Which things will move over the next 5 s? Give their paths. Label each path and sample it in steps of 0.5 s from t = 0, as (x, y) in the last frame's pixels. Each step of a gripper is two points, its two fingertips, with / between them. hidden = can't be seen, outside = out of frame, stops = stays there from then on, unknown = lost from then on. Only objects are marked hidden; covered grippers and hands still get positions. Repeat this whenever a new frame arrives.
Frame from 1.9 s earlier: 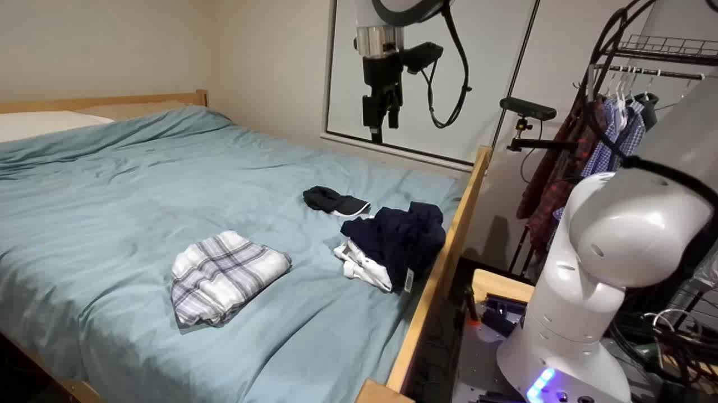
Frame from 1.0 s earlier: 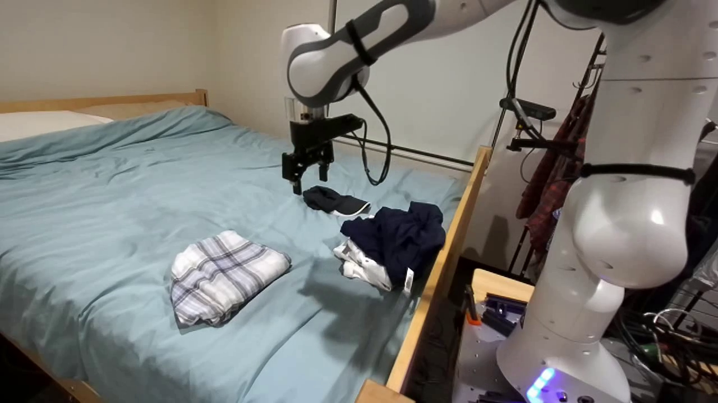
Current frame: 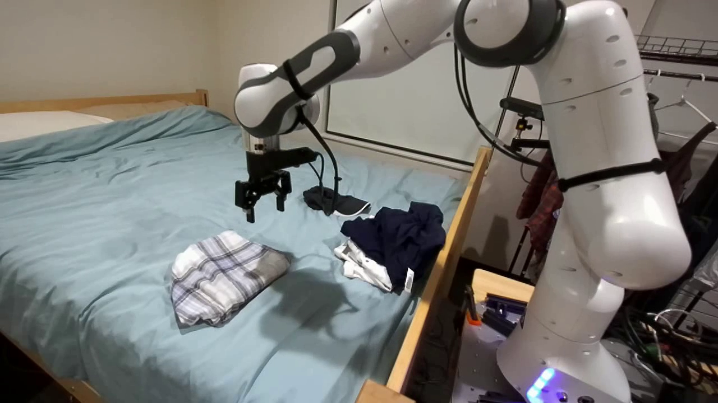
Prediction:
folded plaid garment: (227, 278) (227, 278) (227, 278) (227, 278) (225, 279) (223, 279) (229, 282) (254, 299) (298, 335) (320, 342) (325, 340)
gripper: (280, 211)/(253, 221) (274, 230)/(238, 239) (281, 238)/(244, 245) (271, 279)/(235, 282) (252, 295)/(223, 288) (236, 301)/(219, 289) (245, 299)/(238, 295) (282, 303)/(278, 301) (324, 358)/(320, 355) (367, 342)/(355, 338) (367, 272)/(338, 274)

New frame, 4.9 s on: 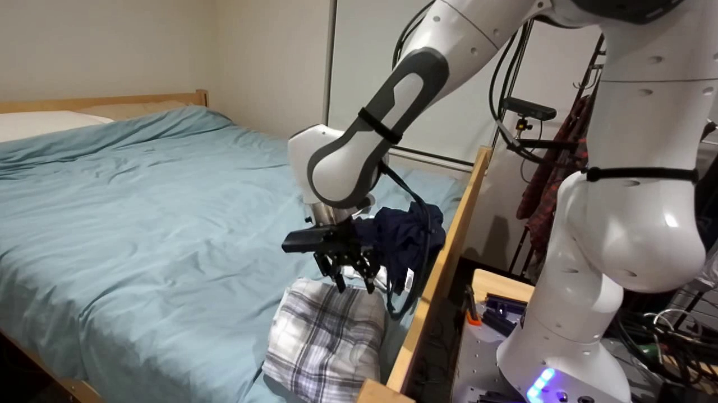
gripper: (371, 293)/(346, 292) (358, 249)/(323, 255) (361, 233)/(327, 243) (358, 217)/(327, 230) (389, 216)/(364, 238) (410, 212)/(395, 238) (420, 207)/(406, 232) (415, 221)/(405, 235) (400, 229)/(388, 240) (399, 222)/(378, 238) (410, 229)/(389, 245)

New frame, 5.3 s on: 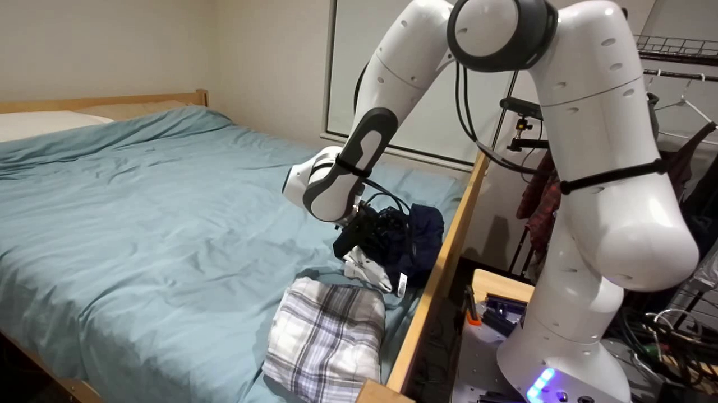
navy T-shirt with white logo: (407, 245) (409, 245) (398, 243) (374, 238) (325, 214) (287, 171) (278, 153) (237, 187) (248, 208) (239, 222) (241, 230)
gripper: (412, 233)/(395, 246) (408, 237)/(400, 243) (385, 237)/(384, 238) (351, 208)/(350, 208) (319, 170)/(317, 170) (302, 83)/(300, 83) (268, 81)/(266, 81) (238, 115)/(236, 115) (240, 141)/(238, 142) (241, 149)/(240, 150) (244, 152)/(242, 153)

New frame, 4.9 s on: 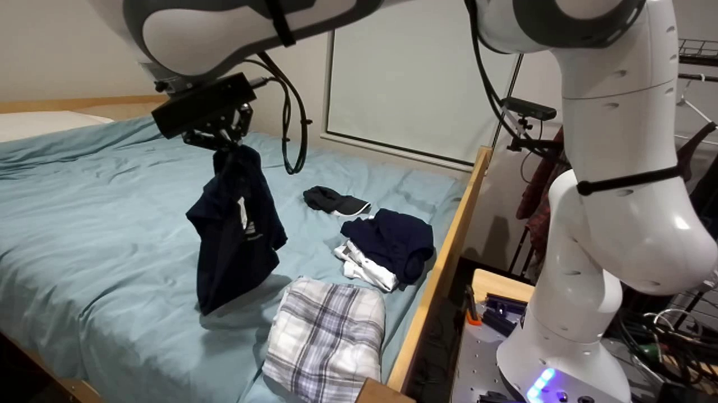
navy T-shirt with white logo: (236, 231) (257, 227) (259, 231) (262, 232) (254, 227) (249, 239) (252, 261) (248, 272) (243, 270) (227, 270) (222, 275)
gripper: (241, 153)/(239, 154) (252, 154)/(251, 155) (259, 166)/(258, 167) (267, 166)/(265, 166) (259, 152)/(257, 152) (263, 163)/(262, 164) (258, 191)/(256, 192) (240, 218)/(239, 219) (216, 219)/(215, 220) (187, 209)/(186, 209) (193, 190)/(175, 192)

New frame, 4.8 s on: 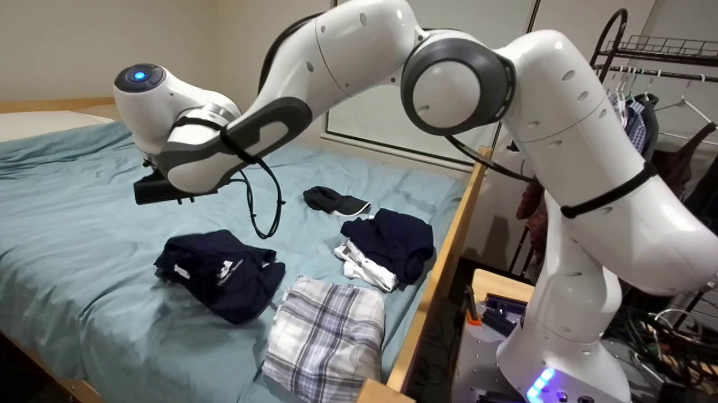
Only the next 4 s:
gripper: (191, 199)/(182, 200) (203, 187)/(174, 191) (244, 183)/(209, 195) (284, 138)/(248, 156) (306, 147)/(273, 165) (266, 159)/(230, 175) (243, 177)/(208, 191) (239, 208)/(205, 219) (324, 201)/(300, 203)

